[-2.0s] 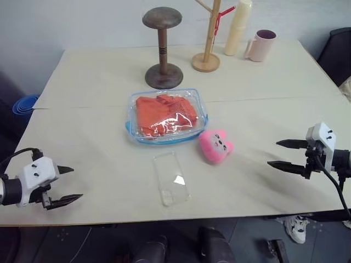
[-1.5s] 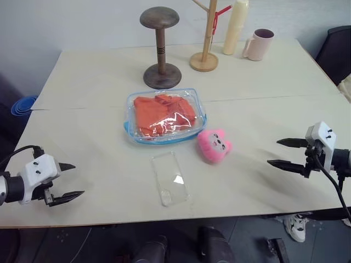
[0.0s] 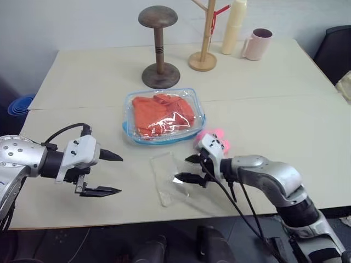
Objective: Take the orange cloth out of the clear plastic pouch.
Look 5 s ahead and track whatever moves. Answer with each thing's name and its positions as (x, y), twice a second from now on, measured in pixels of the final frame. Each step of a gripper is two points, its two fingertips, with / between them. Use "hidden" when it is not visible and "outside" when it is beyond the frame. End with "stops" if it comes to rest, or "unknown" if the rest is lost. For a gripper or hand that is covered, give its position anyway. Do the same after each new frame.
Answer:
clear phone case: (169, 179) (177, 170) (179, 167) (186, 169) (192, 167) (195, 170) (195, 171) (195, 173) stops
pink plush keychain: (212, 145) (207, 141) (207, 139) (210, 141) (212, 141) stops
left gripper: (123, 160)/(122, 191) (128, 156)/(127, 186) (129, 157)/(128, 186) (131, 155)/(130, 185) (133, 154)/(131, 184) (134, 155)/(132, 184) (134, 156)/(132, 185) (134, 157)/(132, 186) (134, 156)/(133, 185) (136, 151)/(135, 180) (138, 150)/(137, 179)
right gripper: (185, 159)/(174, 176) (175, 160)/(176, 165) (177, 159)/(178, 164) (187, 157)/(186, 163) (210, 154)/(204, 168) (213, 164)/(209, 179) (211, 173)/(209, 184) (208, 181)/(209, 190) (205, 181)/(207, 188) (205, 186)/(205, 188) (206, 180)/(209, 191)

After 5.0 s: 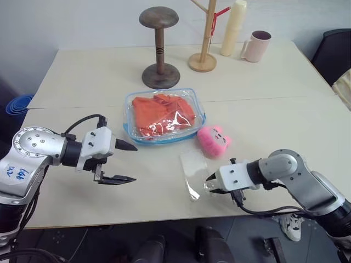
clear phone case: (196, 174) (198, 175) (201, 176) (204, 176) (202, 181) (246, 171) (292, 160) (318, 154) stops
clear plastic pouch with blue trim: (165, 116) (165, 116) (166, 116) (165, 116) (166, 116) (167, 116) (166, 116) (165, 116) (165, 116) (169, 115) (170, 121)
pink plush keychain: (213, 140) (214, 140) (214, 141) (214, 140) (215, 141) (219, 140) (222, 139) (224, 138) (225, 139) (228, 139) (229, 139)
left gripper: (138, 150)/(137, 179) (138, 149)/(137, 179) (139, 148)/(138, 178) (140, 147)/(139, 177) (142, 144)/(142, 174) (160, 140)/(160, 171) (178, 136)/(177, 168) (182, 132)/(180, 164) (148, 122)/(151, 150) (151, 120)/(152, 144) (151, 132)/(152, 148)
right gripper: (206, 180)/(209, 191) (208, 181)/(212, 192) (211, 180)/(215, 192) (212, 183)/(218, 192) (215, 189)/(217, 193) (257, 178)/(259, 181) (302, 170)/(304, 173) (324, 156)/(314, 166) (269, 122)/(263, 148) (231, 125)/(225, 153) (228, 134)/(222, 161)

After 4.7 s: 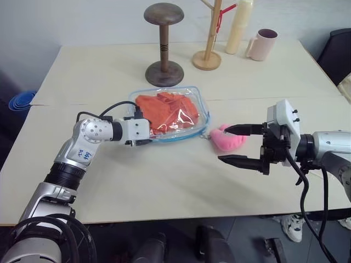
clear plastic pouch with blue trim: (168, 114) (171, 126) (175, 137) (176, 144) (173, 144) (173, 144) (174, 143) (174, 143) (174, 142) (173, 141) (172, 140)
orange cloth: (166, 112) (169, 123) (172, 134) (173, 141) (171, 141) (171, 141) (172, 141) (173, 141) (173, 141) (171, 140) (171, 138)
pink plush keychain: (228, 138) (230, 140) (233, 143) (235, 144) (234, 142) (233, 143) (217, 158) (200, 174) (190, 183) (190, 183) (183, 181)
left gripper: (151, 123)/(152, 141) (152, 139)/(152, 152) (153, 154)/(152, 164) (153, 158)/(153, 172) (153, 146)/(155, 168) (154, 139)/(157, 166) (166, 146)/(167, 172) (177, 153)/(176, 179) (185, 161)/(183, 183) (185, 173)/(186, 184) (180, 180)/(182, 182)
right gripper: (224, 130)/(217, 157) (231, 136)/(225, 164) (238, 142)/(233, 171) (242, 143)/(238, 169) (238, 142)/(237, 154) (236, 142)/(237, 147) (220, 151)/(222, 164) (205, 161)/(207, 182) (199, 160)/(202, 184) (209, 143)/(211, 165) (212, 147)/(215, 156)

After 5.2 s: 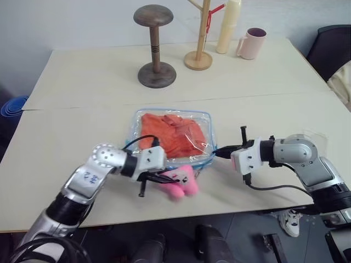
clear plastic pouch with blue trim: (172, 139) (188, 140) (187, 144) (188, 147) (190, 146) (190, 146) (193, 145) (196, 144) (195, 143) (193, 142) (192, 141)
orange cloth: (171, 136) (185, 136) (184, 141) (185, 143) (187, 143) (187, 143) (189, 142) (191, 141) (191, 140) (187, 138) (188, 138)
pink plush keychain: (179, 181) (117, 173) (109, 166) (104, 163) (104, 165) (104, 165) (109, 166) (116, 166) (119, 167) (123, 168) (128, 169)
left gripper: (178, 179)/(179, 181) (112, 174)/(114, 176) (106, 164)/(109, 168) (92, 142)/(100, 155) (112, 128)/(118, 150) (150, 148)/(150, 164) (168, 156)/(168, 165) (173, 156)/(174, 159) (175, 154)/(176, 157) (178, 151)/(179, 155) (181, 146)/(183, 149)
right gripper: (212, 152)/(215, 155) (228, 156)/(231, 159) (231, 156)/(232, 165) (247, 144)/(242, 166) (243, 146)/(235, 176) (234, 155)/(226, 184) (230, 162)/(222, 186) (219, 161)/(216, 173) (205, 157)/(202, 166) (196, 137)/(193, 156) (190, 144)/(190, 150)

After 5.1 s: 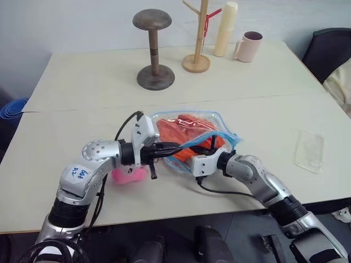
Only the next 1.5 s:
clear phone case: (309, 151) (317, 156) stops
clear plastic pouch with blue trim: (191, 141) (207, 131) (195, 143) (186, 148)
orange cloth: (189, 138) (204, 155) (241, 142) (270, 134)
pink plush keychain: (129, 169) (138, 168) (132, 176) (127, 182)
left gripper: (182, 145)/(183, 148) (177, 144)/(178, 147) (164, 156)/(165, 160) (154, 163)/(154, 167)
right gripper: (189, 146)/(190, 149) (207, 161)/(208, 164) (245, 149)/(245, 152) (271, 138)/(270, 141)

